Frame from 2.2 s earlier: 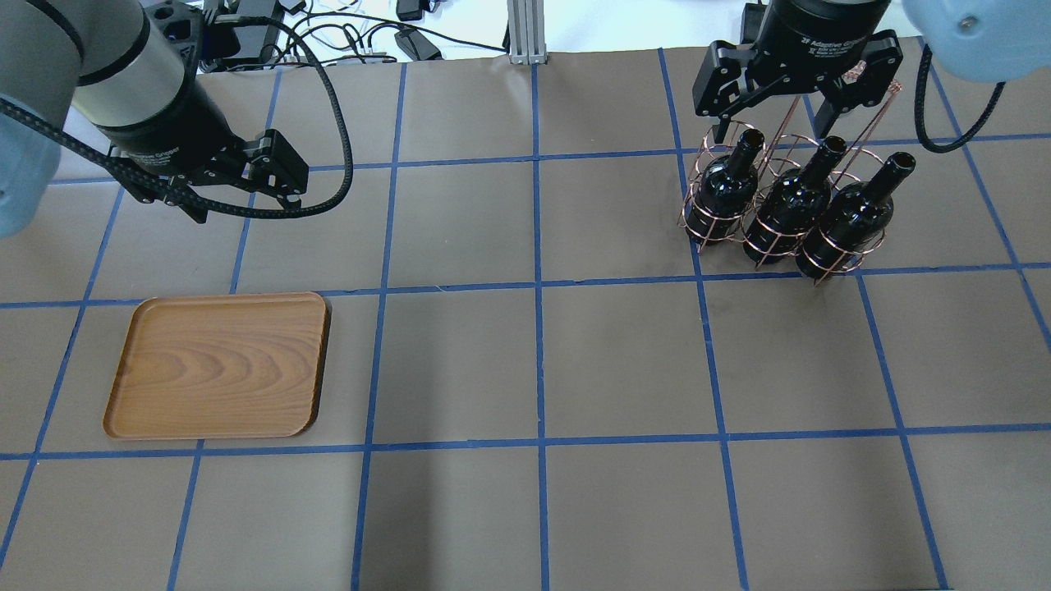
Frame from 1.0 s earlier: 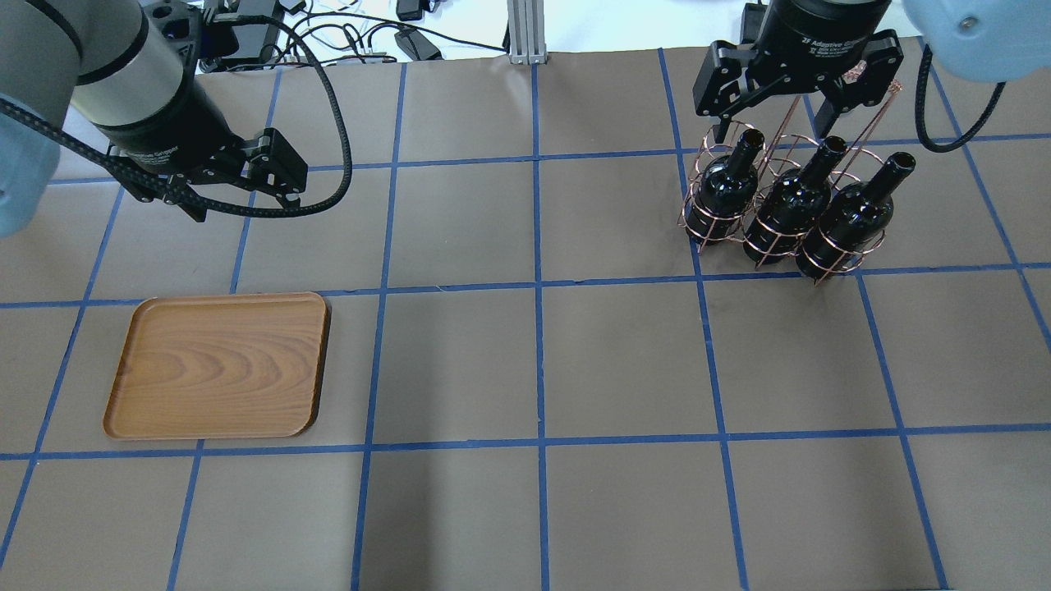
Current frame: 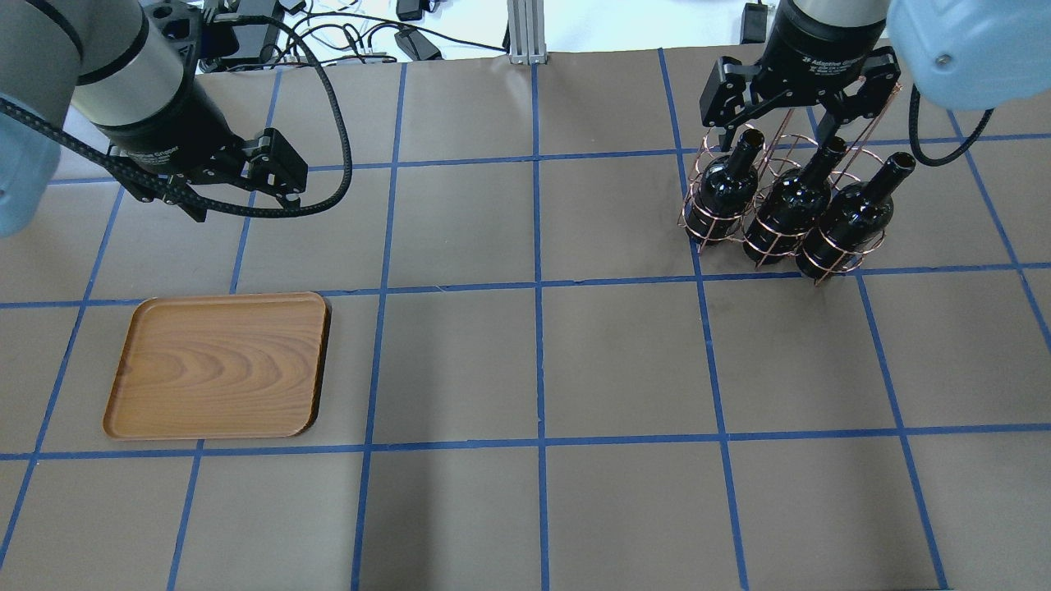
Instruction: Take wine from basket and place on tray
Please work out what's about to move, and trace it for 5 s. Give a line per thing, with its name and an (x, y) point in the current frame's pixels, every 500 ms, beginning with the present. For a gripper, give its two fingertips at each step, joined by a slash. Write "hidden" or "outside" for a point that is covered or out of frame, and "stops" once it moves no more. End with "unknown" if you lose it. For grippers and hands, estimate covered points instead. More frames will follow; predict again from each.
robot's right gripper: (727, 144)/(817, 140) (747, 137)/(836, 137) (749, 134)/(833, 136) (769, 128)/(850, 133) (794, 134)/(868, 141) (800, 146)/(857, 151) (797, 151)/(847, 154) (805, 156)/(832, 158) (802, 158)/(835, 160) (798, 163)/(839, 165) (797, 173)/(837, 174)

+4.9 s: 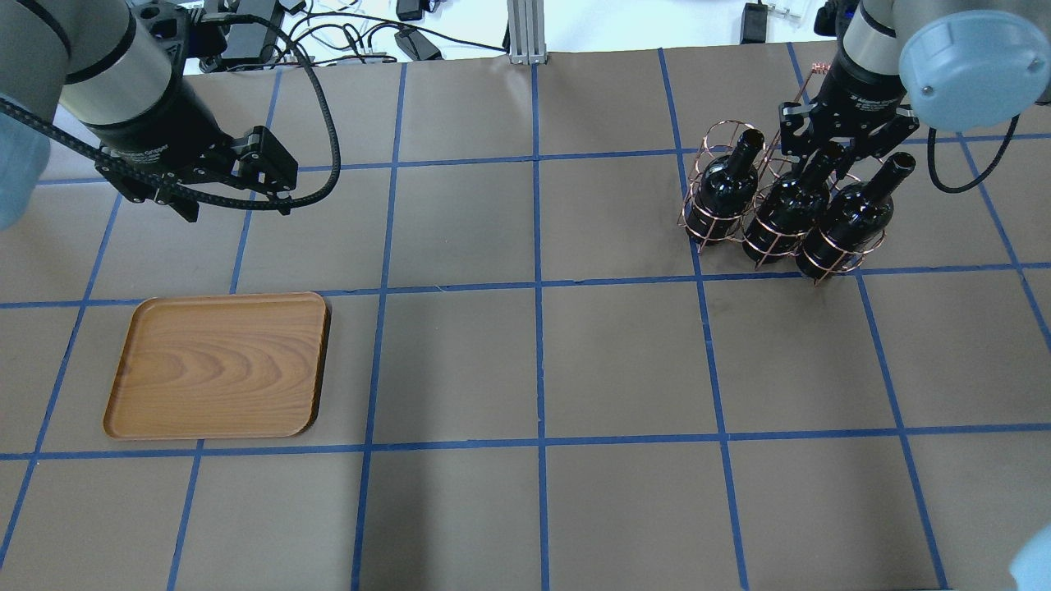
dark wine bottle: (793, 202) (793, 202) (793, 202) (793, 202) (793, 202) (793, 202) (805, 183) (809, 169) (795, 164) (713, 190) (615, 224)
robot's left gripper: (199, 213)/(284, 207) (198, 214)/(284, 207) (198, 214)/(284, 207) (197, 214)/(282, 207) (198, 214)/(283, 206) (199, 215)/(284, 206) (199, 214)/(284, 206) (198, 215)/(283, 207) (195, 217)/(281, 210) (191, 218)/(278, 211) (176, 214)/(263, 205)
robot's right gripper: (797, 171)/(838, 172) (799, 179)/(833, 179) (800, 184)/(832, 184) (804, 183)/(829, 184) (799, 180)/(833, 180) (802, 178)/(831, 178) (810, 162)/(837, 162) (842, 116)/(874, 117) (825, 115)/(860, 116) (722, 147)/(758, 151) (608, 187)/(640, 193)

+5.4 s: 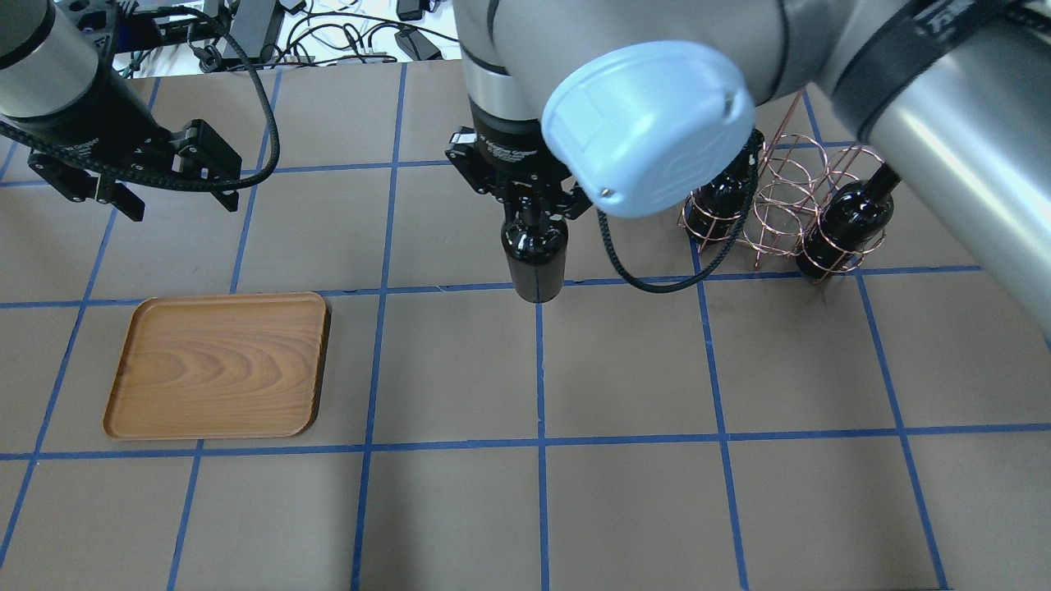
dark wine bottle: (534, 253) (510, 274) (485, 295) (461, 316) stops
robot's left gripper: (144, 212)/(232, 203) (144, 218)/(231, 209) (145, 220)/(232, 211) (145, 221)/(232, 212) (144, 222)/(231, 213) (155, 218)/(240, 208) (240, 204)/(325, 202) (357, 221)/(438, 229) (398, 251)/(471, 263) (412, 265)/(472, 275) (425, 271)/(459, 277)
robot's right gripper: (518, 217)/(547, 225) (458, 258)/(484, 268) (439, 279)/(463, 288) (431, 288)/(454, 298) (426, 278)/(470, 293) (497, 196)/(575, 208) (647, 147)/(732, 142) (696, 134)/(783, 127) (723, 127)/(811, 122) (729, 126)/(818, 122) (738, 128)/(826, 125)

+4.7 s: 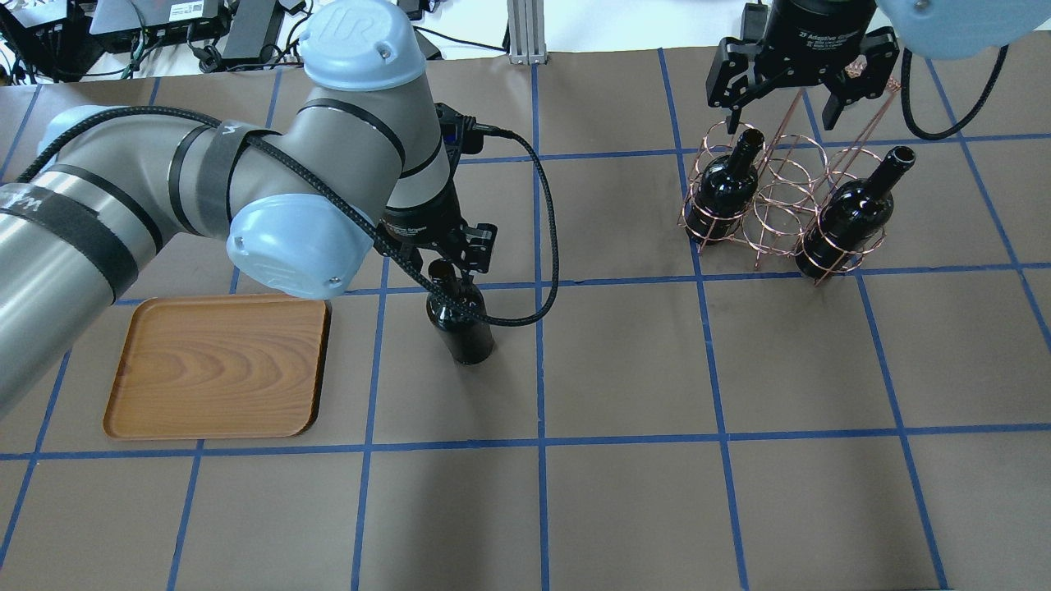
dark wine bottle: (460, 317) (460, 317) (460, 317) (460, 317) (460, 317) (458, 314) (421, 295) (332, 267) (232, 274) (188, 308) (181, 318)
robot's left gripper: (415, 268)/(469, 277) (434, 275)/(450, 278) (432, 276)/(452, 279) (408, 266)/(474, 277) (420, 278)/(469, 286) (433, 282)/(458, 286) (412, 267)/(438, 271) (293, 218)/(321, 222) (178, 229)/(205, 233) (124, 266)/(149, 270) (120, 275)/(145, 278)

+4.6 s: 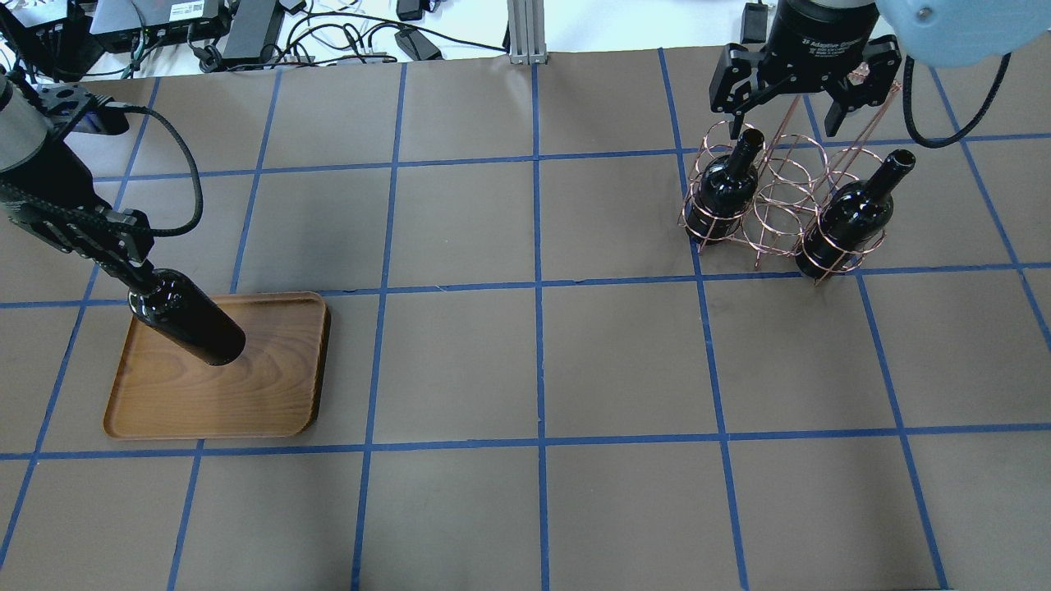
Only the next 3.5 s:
robot's left gripper: (120, 270)/(145, 273) (121, 275)/(145, 278) (120, 279)/(143, 282) (102, 272)/(152, 275) (45, 241)/(129, 236) (119, 199)/(211, 191) (210, 201)/(297, 194) (230, 215)/(318, 214)

